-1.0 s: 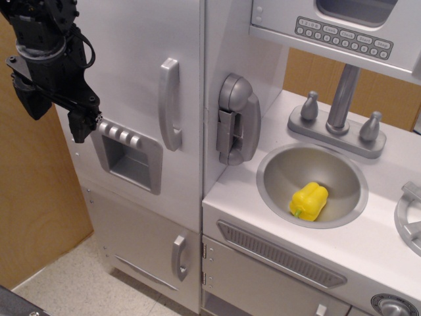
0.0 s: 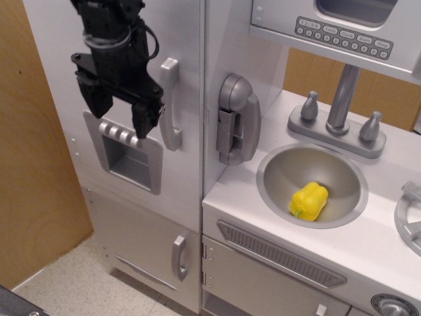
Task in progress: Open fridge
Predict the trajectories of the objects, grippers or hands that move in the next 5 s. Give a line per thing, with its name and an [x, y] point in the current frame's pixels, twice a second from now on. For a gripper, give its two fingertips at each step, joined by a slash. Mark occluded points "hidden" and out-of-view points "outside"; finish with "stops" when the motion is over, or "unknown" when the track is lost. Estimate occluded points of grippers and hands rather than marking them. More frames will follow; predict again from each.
silver upper fridge door: [125, 104] [125, 104] [125, 104] [121, 107] [102, 117] [94, 120] [94, 120] [93, 120] [88, 122] [54, 138] [30, 151]
black robot gripper: [99, 118]/[141, 138] [136, 106]/[177, 126] [145, 101]/[178, 115] [144, 111]/[159, 117] [93, 131]/[119, 143] [87, 161]/[129, 180] [121, 201]/[172, 223] [166, 170]/[218, 184] [151, 157]/[201, 172] [82, 152]/[128, 170] [12, 150]/[53, 171]

